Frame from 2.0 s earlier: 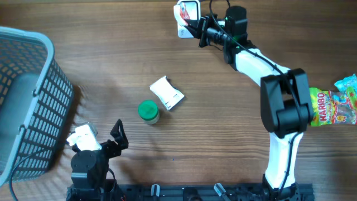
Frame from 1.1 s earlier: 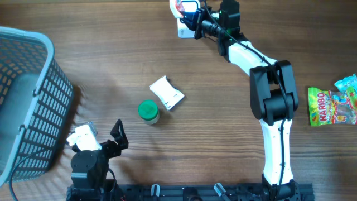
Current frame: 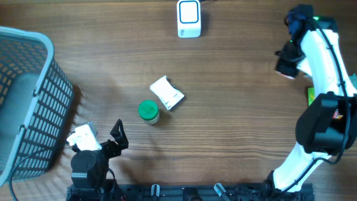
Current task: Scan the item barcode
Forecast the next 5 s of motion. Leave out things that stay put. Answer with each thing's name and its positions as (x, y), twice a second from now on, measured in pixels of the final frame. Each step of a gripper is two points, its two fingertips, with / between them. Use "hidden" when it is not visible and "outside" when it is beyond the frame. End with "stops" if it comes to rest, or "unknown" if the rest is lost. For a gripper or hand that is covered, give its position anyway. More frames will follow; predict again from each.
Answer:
small pink and red packet: (286, 71) hidden (325, 82) stops
white pouch with blue edge: (167, 93) (167, 93) (167, 93) (167, 93) (167, 93) (167, 94) (170, 91) (174, 85) (177, 79) (180, 70) (199, 17)
robot's right gripper: (288, 72)/(287, 73) (338, 77)/(329, 95) (267, 40)/(282, 63) (157, 66)/(180, 56) (149, 84)/(171, 71) (152, 97)/(172, 83) (154, 93)/(168, 82) (158, 87)/(169, 85) (166, 73)/(172, 76) (169, 63)/(177, 62) (190, 6)/outside

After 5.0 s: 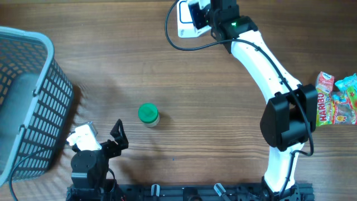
white pouch with blue edge: (199, 17) hidden (194, 9) (190, 6) hidden (329, 42) hidden (333, 66) stops
robot's right gripper: (190, 6)/outside outside (180, 5)/outside (176, 5)/outside outside (329, 50)/(341, 48) (299, 49)/(325, 59) (164, 76)/(189, 82) (141, 106)/(168, 103) (134, 110)/(161, 106) (137, 116)/(156, 112)

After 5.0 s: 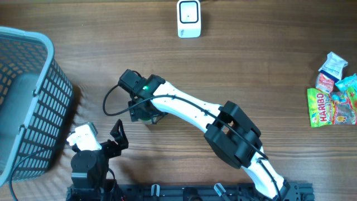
small jar with green lid: (146, 113) (172, 109) (184, 103) (185, 102) (185, 102) (185, 102) (184, 101) (182, 94) (191, 91) stops
robot's right gripper: (137, 116)/(156, 112) (164, 112)/(181, 96) (169, 103)/(188, 86) (187, 80)/(210, 98) (189, 80)/(199, 105) (186, 85)/(195, 109) (179, 95)/(189, 115) (170, 92)/(189, 97) (182, 97)/(200, 78) (174, 75)/(201, 86) (187, 75)/(201, 97)

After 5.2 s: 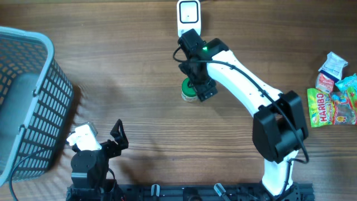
small jar with green lid: (191, 90) (191, 90) (191, 90) (191, 90) (191, 90) (191, 90) (187, 89) (184, 99) (183, 107) (185, 95) (188, 84)
robot's right gripper: (186, 74)/(200, 96) (183, 89)/(197, 100) (178, 93)/(199, 82) (178, 79)/(203, 91) (182, 76)/(195, 98) (183, 83)/(194, 105) (185, 87)/(194, 101) (168, 99)/(183, 104) (173, 118)/(189, 121) (178, 123)/(194, 125) (178, 109)/(195, 109)

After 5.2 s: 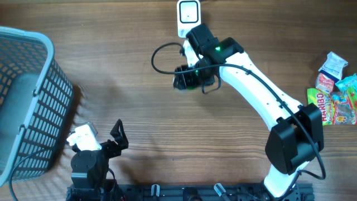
small jar with green lid: (189, 79) hidden hidden (188, 30) (187, 55) (187, 55) hidden hidden hidden (214, 63) (292, 65)
robot's right gripper: (176, 83)/(193, 80) (181, 14)/(200, 10) (184, 2)/outside (179, 4)/(197, 1) (181, 19)/(207, 13) (167, 50)/(192, 47) (170, 48)/(195, 45) (173, 45)/(198, 42) (179, 55)/(199, 53) (201, 63)/(218, 62) (297, 60)/(313, 69)

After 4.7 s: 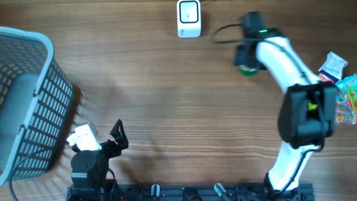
small jar with green lid: (249, 64) (302, 67) (310, 66) (307, 63) stops
robot's left gripper: (93, 130)/(119, 121) (93, 130)/(119, 121) (93, 130)/(119, 121) (93, 130)/(119, 121) (93, 130)/(119, 121) (93, 130)/(119, 121) (93, 130)/(119, 121) (93, 130)/(119, 121) (93, 130)/(119, 121) (93, 130)/(119, 121) (90, 110)/(115, 104)
robot's right gripper: (242, 61)/(259, 64) (307, 61)/(328, 74) (319, 1)/(350, 15) (307, 91)/(342, 105) (288, 99)/(325, 101) (262, 110)/(298, 96) (252, 104)/(282, 95) (246, 107)/(273, 101) stops

